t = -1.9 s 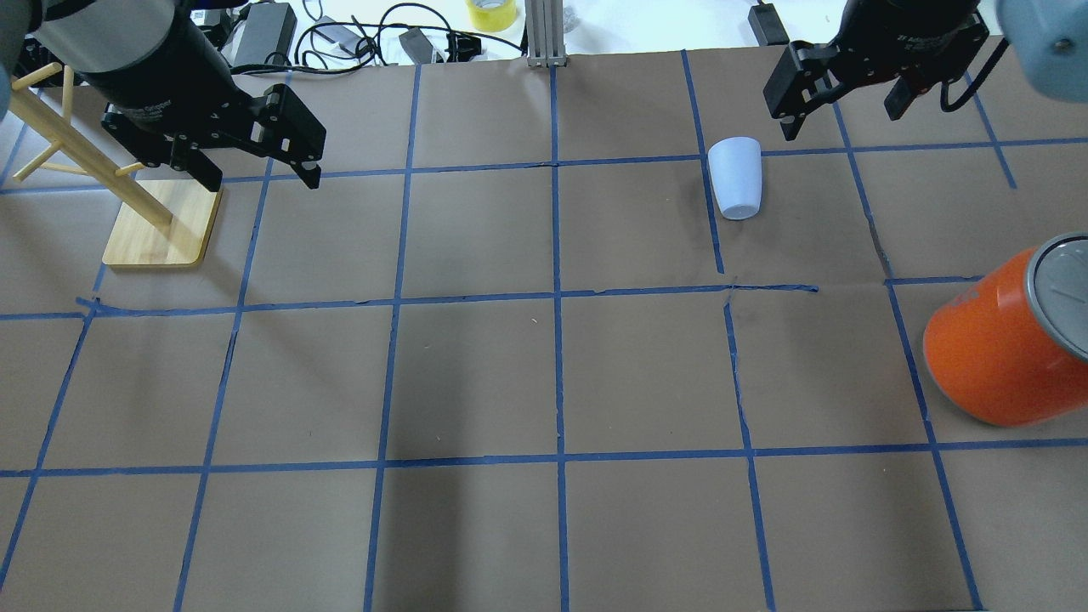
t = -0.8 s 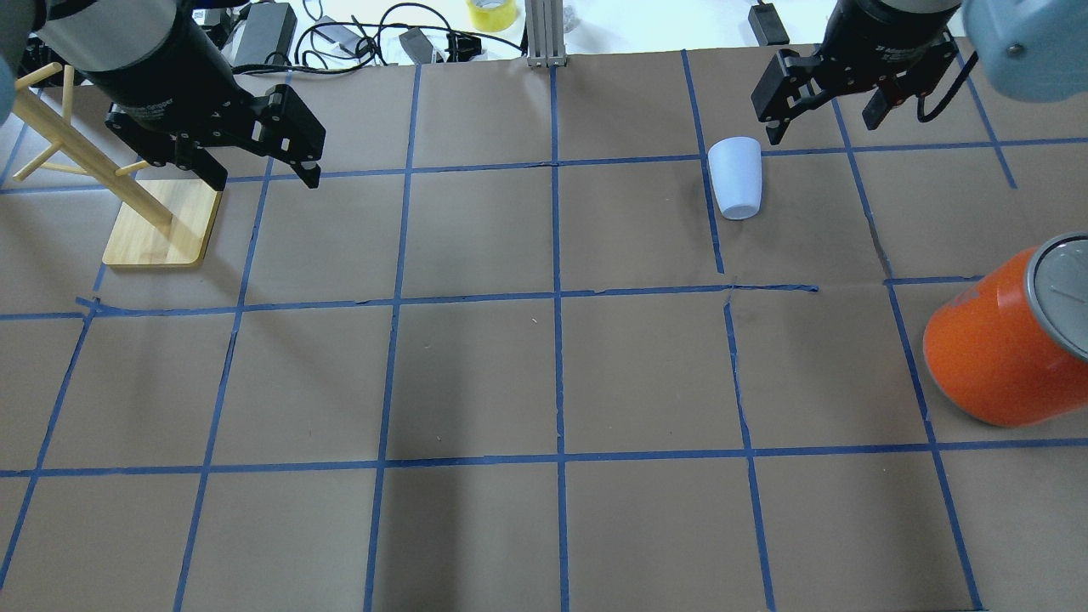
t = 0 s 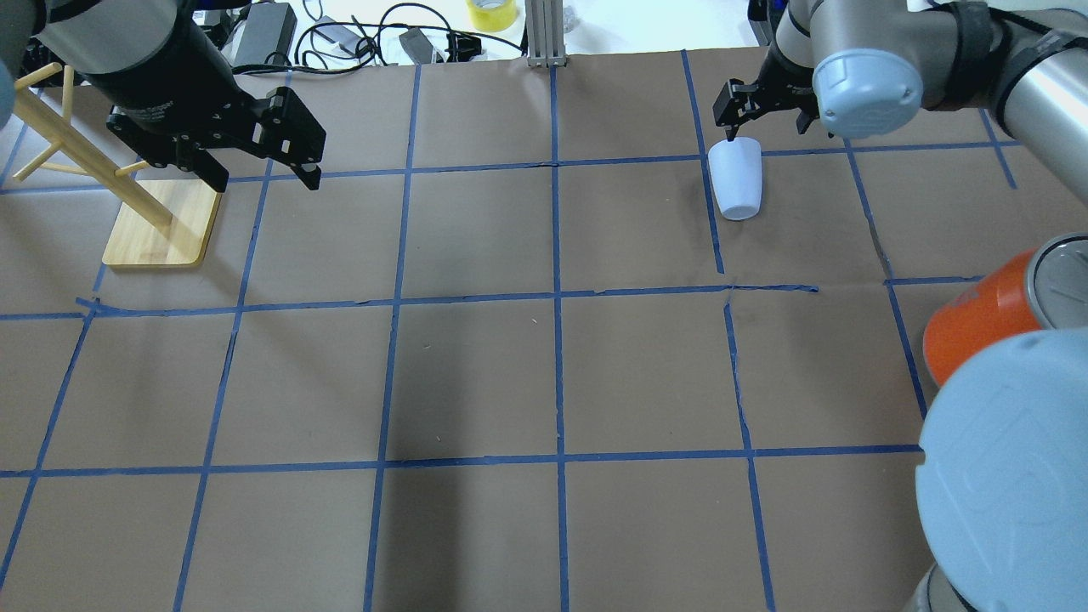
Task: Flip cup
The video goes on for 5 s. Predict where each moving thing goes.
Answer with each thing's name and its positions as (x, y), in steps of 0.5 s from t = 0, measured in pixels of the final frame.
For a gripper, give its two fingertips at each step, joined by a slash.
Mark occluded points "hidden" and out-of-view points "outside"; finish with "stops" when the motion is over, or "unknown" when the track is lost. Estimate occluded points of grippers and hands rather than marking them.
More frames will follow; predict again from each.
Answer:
pale blue cup: (736, 177) (736, 177) (736, 177) (736, 177) (736, 176) (719, 179) (660, 190) (600, 202) (556, 211) (519, 245) (524, 262)
robot's right gripper: (735, 132)/(800, 125) (721, 152)/(779, 147) (714, 160)/(770, 156) (707, 163)/(761, 160) (725, 171)/(744, 170) (715, 161)/(733, 159) (652, 165)/(668, 159) (574, 188)/(588, 176) (519, 221)/(526, 205) (498, 257)/(500, 240) (502, 273)/(503, 256)

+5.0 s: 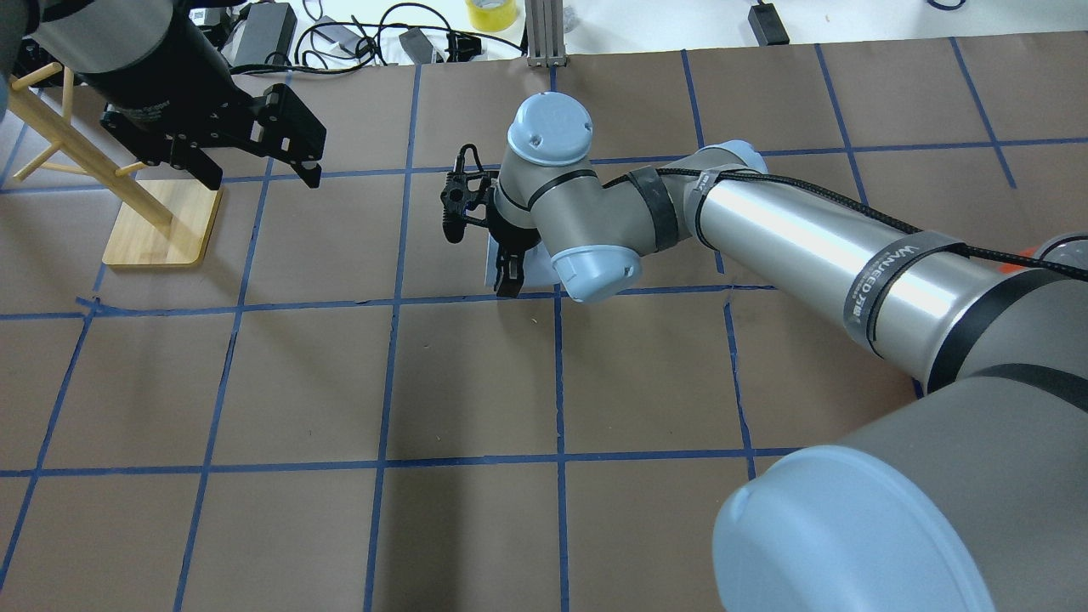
pale blue cup: (524, 262) (521, 268) (506, 275) (491, 278) (481, 280) (481, 280) (481, 280) (481, 280) (481, 280) (482, 279) (484, 267)
robot's left gripper: (223, 183)/(313, 179) (223, 182)/(313, 178) (224, 182)/(313, 179) (225, 182)/(315, 179) (241, 181)/(327, 178) (249, 203)/(326, 196) (280, 251)/(347, 239) (353, 254)/(405, 235) (417, 264)/(456, 240) (458, 273)/(484, 247) (484, 248)/(487, 244)
robot's right gripper: (502, 273)/(503, 256) (502, 279)/(502, 262) (485, 288)/(485, 267) (487, 291)/(487, 259) (488, 295)/(489, 243) (503, 262)/(506, 206) (572, 206)/(584, 149) (616, 158)/(649, 104) (635, 133)/(693, 95) (677, 129)/(750, 102) (712, 147)/(793, 122)

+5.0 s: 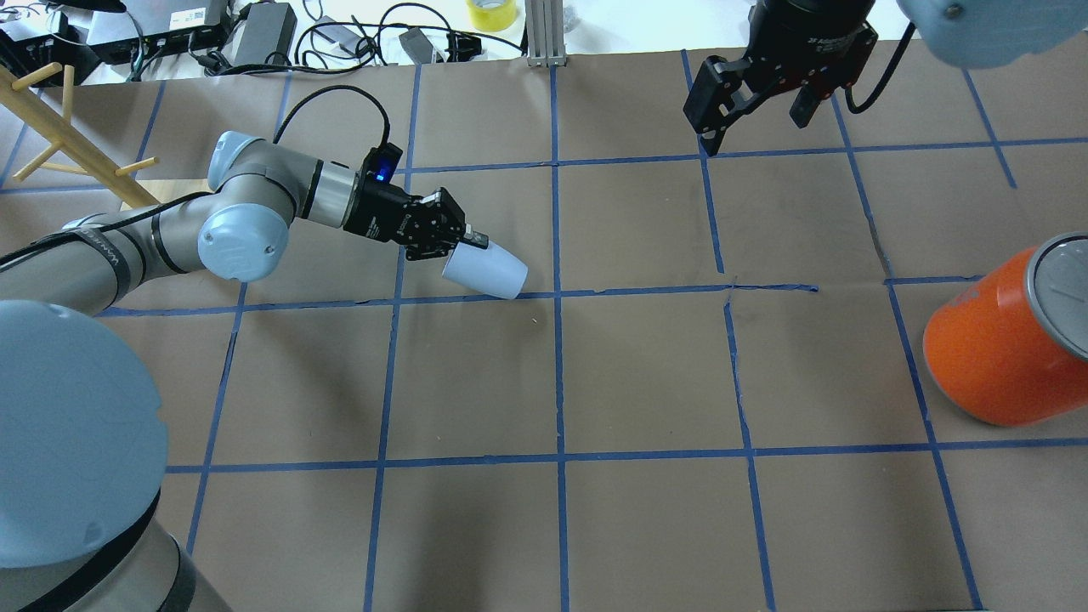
pale blue cup: (484, 269) (465, 213) (367, 161) (309, 150) (311, 177) (313, 196) (313, 207) stops
robot's left gripper: (484, 250)/(487, 246) (474, 187)/(475, 185) (383, 141)/(386, 140) (328, 144)/(331, 145) (336, 181)/(339, 182) (334, 189)/(336, 190) (325, 198)/(342, 204) (284, 170)/(339, 190) (240, 141)/(308, 156) (228, 166)/(306, 172) (225, 171)/(309, 177)
robot's right gripper: (711, 146)/(792, 121) (727, 158)/(818, 146) (723, 163)/(816, 152) (732, 159)/(826, 146) (732, 162)/(826, 150) (732, 164)/(826, 152) (737, 158)/(831, 146) (778, 138)/(873, 129) (798, 138)/(897, 127) stops

